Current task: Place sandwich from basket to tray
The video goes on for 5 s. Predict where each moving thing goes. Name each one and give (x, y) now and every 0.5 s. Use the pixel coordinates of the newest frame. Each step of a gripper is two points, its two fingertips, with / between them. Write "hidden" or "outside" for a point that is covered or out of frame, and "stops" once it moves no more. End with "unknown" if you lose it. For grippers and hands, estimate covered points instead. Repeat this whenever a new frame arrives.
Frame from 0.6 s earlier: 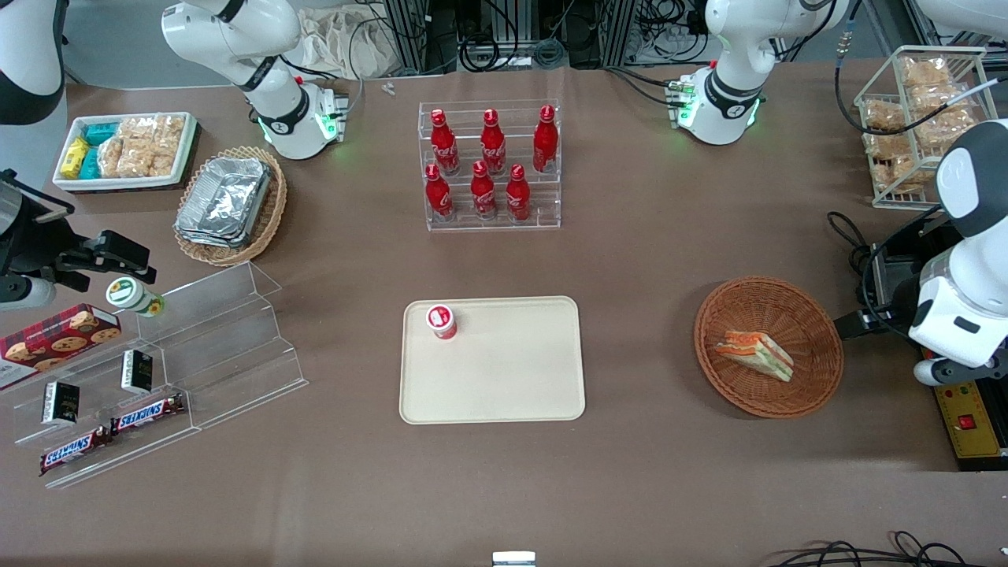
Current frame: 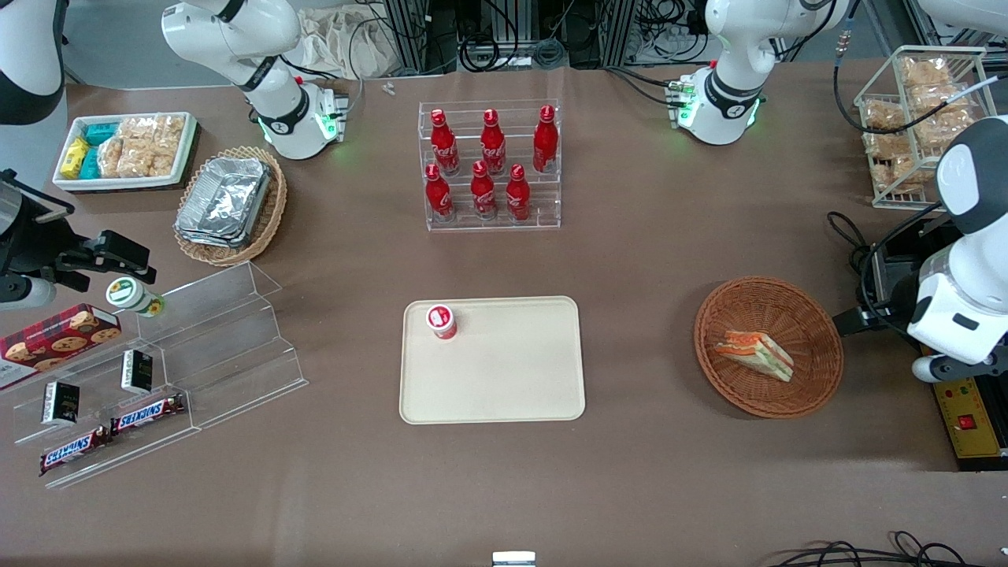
wrapped triangular sandwich: (754, 353) (754, 353) (754, 353) (754, 353) (754, 353) (754, 353) (754, 350) (753, 346) (752, 324) (741, 298) (687, 294)
gripper: (840, 334)/(899, 321) (811, 324)/(866, 312) (783, 337)/(829, 321) (774, 358)/(807, 328) (766, 371)/(789, 336) (761, 371)/(778, 334) (757, 368)/(772, 334) (755, 358)/(760, 345) (775, 329)/(778, 323) (746, 301)/(751, 295) (688, 289)/(696, 286)

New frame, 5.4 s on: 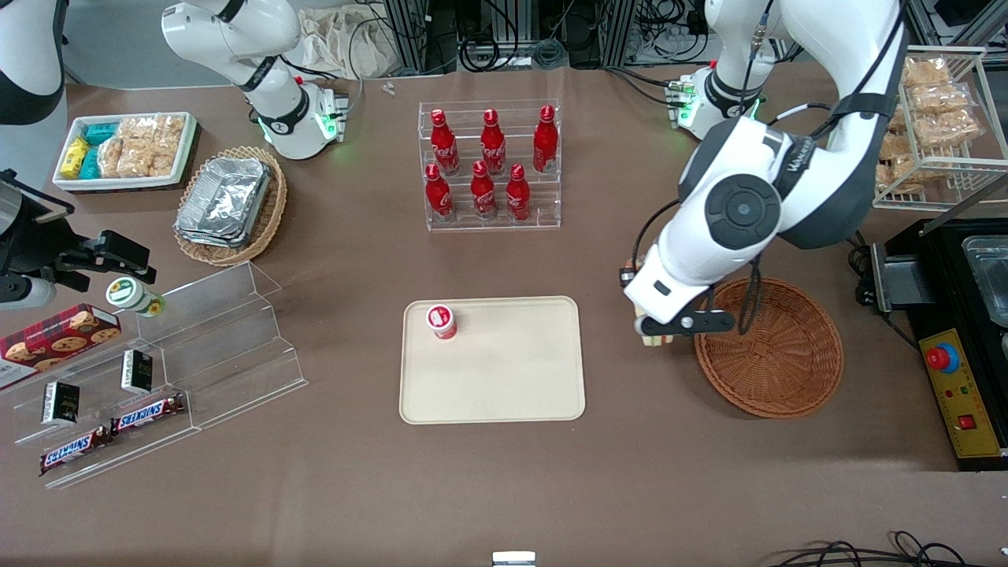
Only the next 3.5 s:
wrapped triangular sandwich: (649, 309) (597, 318) (561, 342) (553, 348) stops
gripper: (645, 291)/(652, 290) (595, 300)/(602, 301) (556, 330)/(563, 331) (555, 336)/(563, 337) (544, 335)/(581, 340) (609, 328)/(658, 333) (712, 305)/(768, 311) (817, 286)/(882, 283)

